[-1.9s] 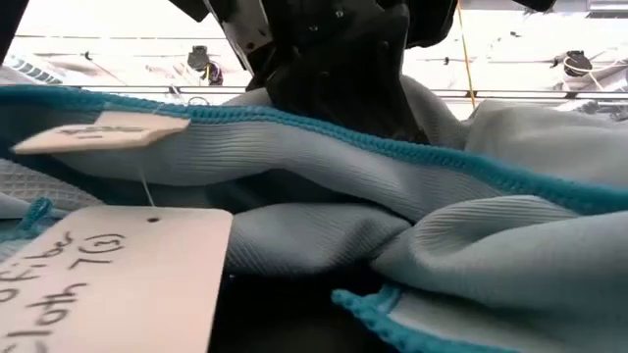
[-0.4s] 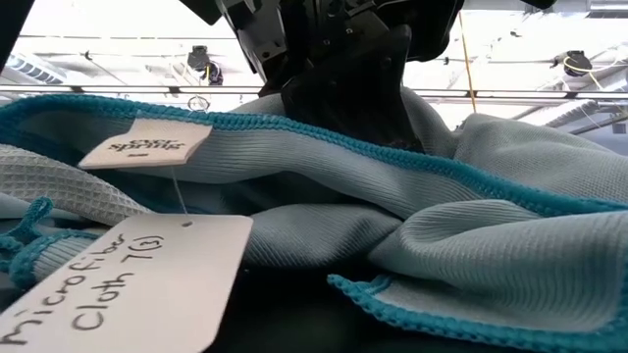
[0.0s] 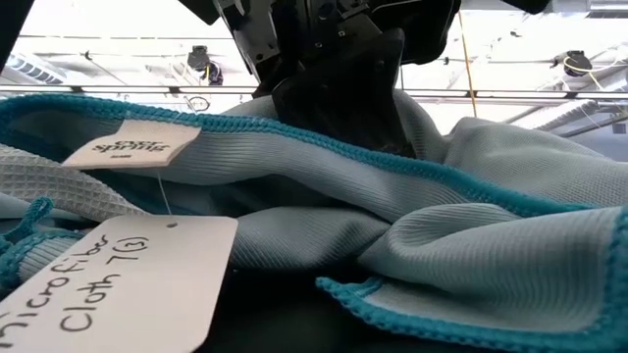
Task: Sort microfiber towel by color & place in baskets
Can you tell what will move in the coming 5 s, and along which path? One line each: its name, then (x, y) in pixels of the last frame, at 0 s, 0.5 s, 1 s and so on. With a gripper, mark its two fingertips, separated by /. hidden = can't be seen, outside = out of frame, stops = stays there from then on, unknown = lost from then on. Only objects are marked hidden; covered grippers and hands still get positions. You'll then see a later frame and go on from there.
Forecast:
blue microfiber cloth with teal trim: (348, 218) (334, 221) (319, 226) (312, 229) (316, 230) (355, 211) (424, 186) (453, 166) (456, 157) (456, 142) (456, 118)
robot's left gripper: (420, 238)/(422, 237) (396, 251)/(397, 250) (368, 264)/(368, 262) (351, 269)/(350, 268) (338, 273)/(337, 271) (454, 212)/(456, 209) (525, 158)/(527, 156) (479, 124)/(479, 123) (454, 114)/(454, 113) (452, 90)/(452, 89) (447, 70)/(447, 68)
robot's right gripper: outside outside/(546, 28) outside/(596, 58) outside/(594, 93) (552, 63)/(527, 87) (488, 35)/(486, 56) outside/(480, 29) outside/(516, 19) outside/(568, 5) stops

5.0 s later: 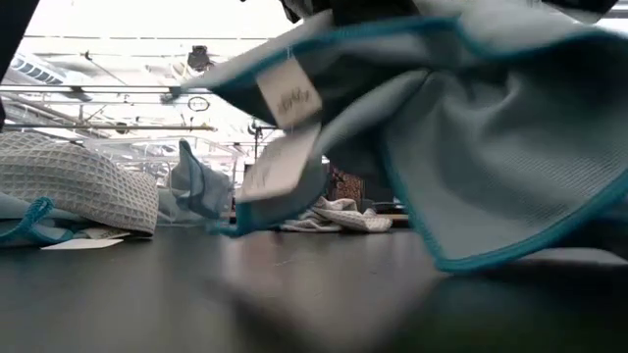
blue microfiber cloth with teal trim: (456, 118) (450, 71) (444, 24) (394, 25) (342, 37) (307, 33) (274, 31) (243, 38) (223, 49) (210, 59) (198, 69)
robot's left gripper: (447, 70)/(447, 68) outside outside outside outside (318, 8)/(318, 7) (283, 15)/(283, 15) (251, 23)/(251, 23) (238, 39)/(238, 39) (221, 53)/(221, 53) (210, 60)/(210, 60)
robot's right gripper: outside/(568, 5) outside/(568, 5) outside/(567, 8) outside/(556, 17) outside/(536, 17) outside/(512, 31) (491, 3)/(484, 47) (473, 17)/(472, 55) (467, 22)/(468, 59) stops

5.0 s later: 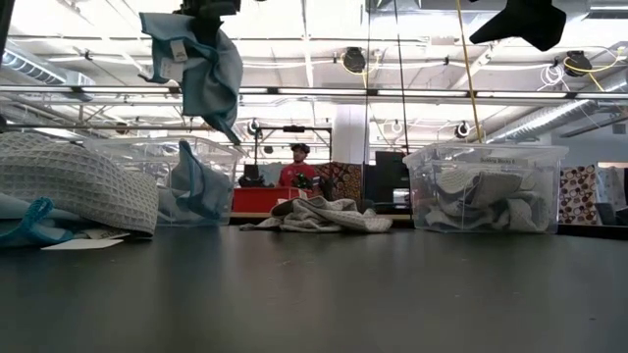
blue microfiber cloth with teal trim: (198, 69) (190, 83) (182, 101) (175, 120) (170, 140) (169, 156) (169, 160) (169, 161) (168, 176) stops
robot's left gripper: (210, 60)/(210, 60) (203, 75)/(203, 75) (192, 93)/(192, 93) (184, 113)/(184, 113) (183, 134)/(183, 134) (183, 148)/(189, 149) (180, 120)/(189, 118) (176, 126)/(184, 124) (168, 174)/(177, 174) (168, 191)/(176, 192) (170, 166)/(179, 165)

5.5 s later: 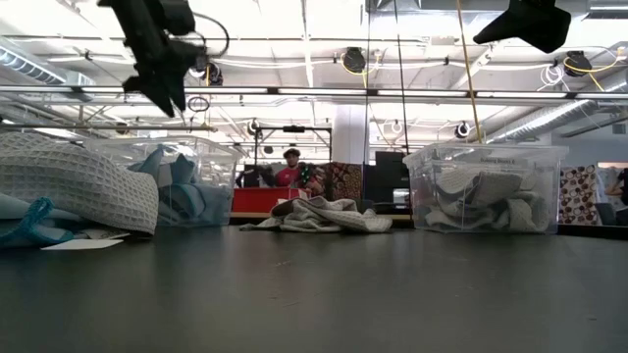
gray waffle-weave towel: (67, 182) (67, 182) (67, 182) (67, 182) (67, 182) (67, 182) (67, 182) (68, 186) (70, 188) (67, 184) (68, 164)
robot's left gripper: (173, 116)/(183, 111) (177, 65)/(182, 51) (197, 9)/outside outside (139, 33)/outside (110, 85)/(87, 70) (79, 133)/(35, 122) (58, 167)/(12, 165) (55, 176)/(47, 175) (27, 169)/(26, 169) (46, 116)/(46, 116)
robot's right gripper: (473, 23)/(474, 62) (475, 22)/(475, 62) (491, 16)/(484, 60) (510, 12)/(495, 59) (512, 14)/(495, 61) (510, 15)/(494, 61) (504, 20)/(491, 64) (504, 20)/(491, 64) (499, 23)/(487, 64) stops

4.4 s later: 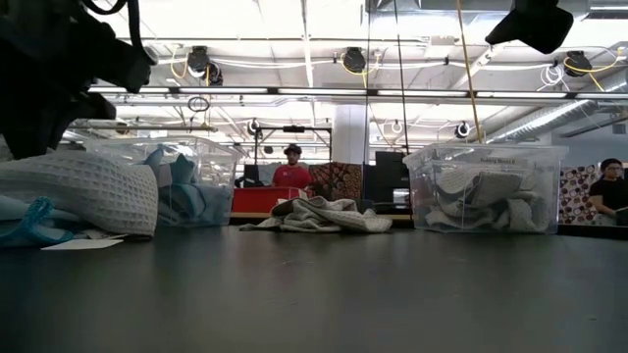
gray waffle-weave towel: (67, 187) (67, 169) (92, 147) (201, 124) (305, 113) (396, 108) (441, 94) (426, 98) (418, 101) (436, 104) (455, 108)
robot's left gripper: (32, 174)/(31, 174) (39, 127)/(38, 127) (85, 88)/(84, 88) (193, 24)/(193, 23) outside outside outside outside outside outside outside
robot's right gripper: (499, 22)/(487, 64) (501, 24)/(488, 65) (487, 33)/(479, 68) (472, 8)/(465, 47) (478, 40)/(459, 72) (449, 2)/(430, 38) (415, 21)/(396, 57) (399, 54)/(389, 69) (404, 73)/(403, 74) (409, 87)/(409, 87) (422, 89)/(422, 89)

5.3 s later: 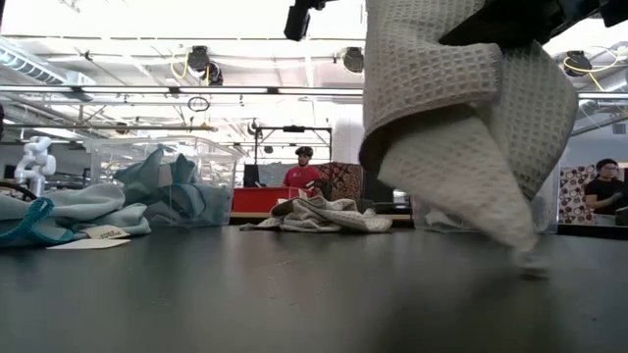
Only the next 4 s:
gray waffle-weave towel: (466, 110) (489, 80) (512, 50) (535, 20) (498, 11) (461, 2) (429, 0) (413, 0) (402, 0)
robot's left gripper: outside (324, 12)/outside (286, 45)/(303, 19) (262, 64)/(277, 42) (231, 86)/(243, 69) (208, 109)/(215, 93) (218, 105)/(222, 89) (230, 98)/(228, 84) (236, 97)/(233, 85)
robot's right gripper: (435, 76)/(435, 76) (463, 40)/(463, 40) outside outside outside outside outside outside outside

